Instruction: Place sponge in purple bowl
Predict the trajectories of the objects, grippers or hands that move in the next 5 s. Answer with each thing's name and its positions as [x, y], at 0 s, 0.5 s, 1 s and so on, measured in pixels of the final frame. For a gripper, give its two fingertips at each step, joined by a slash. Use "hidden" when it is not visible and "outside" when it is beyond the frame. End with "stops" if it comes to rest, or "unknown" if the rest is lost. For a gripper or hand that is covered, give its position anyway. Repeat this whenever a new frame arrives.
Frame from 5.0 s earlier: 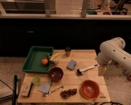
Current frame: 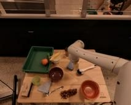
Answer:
robot's right gripper: [76, 71]/[69, 61] [75, 70]/[67, 61] [74, 70]/[67, 61] [74, 69]/[66, 60] [73, 68]/[65, 60] [73, 68]/[65, 60] [74, 69]/[66, 60] [75, 70]/[67, 61] [75, 71]/[67, 62] [74, 70]/[67, 63] [72, 68]/[70, 65]

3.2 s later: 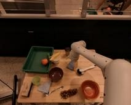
blue sponge: [72, 65] [72, 65] [71, 65] [71, 65] [71, 65] [70, 65] [70, 65] [69, 65] [68, 65] [68, 65] [67, 65]
robot's right gripper: [75, 69]/[67, 61] [75, 70]/[67, 62] [75, 71]/[67, 62] [73, 70]/[68, 64] [71, 67]/[70, 66] [71, 65]/[71, 65] [72, 64]/[71, 63] [72, 62]/[71, 62] [72, 62]/[71, 61] [71, 62]/[70, 62] [69, 63]/[69, 63]

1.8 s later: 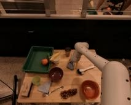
blue sponge: [71, 65] [71, 65] [70, 65] [69, 65] [69, 65] [68, 65] [67, 65] [67, 65] [66, 65] [65, 65] [65, 65]
robot's right gripper: [72, 68]/[70, 65] [71, 66]/[71, 65] [72, 64]/[71, 64] [72, 62]/[71, 62] [72, 62]/[71, 61] [71, 62]/[70, 62] [70, 63]/[69, 62] [68, 64]/[68, 64] [67, 65]/[66, 64] [66, 66]/[65, 65] [64, 67]/[64, 66]

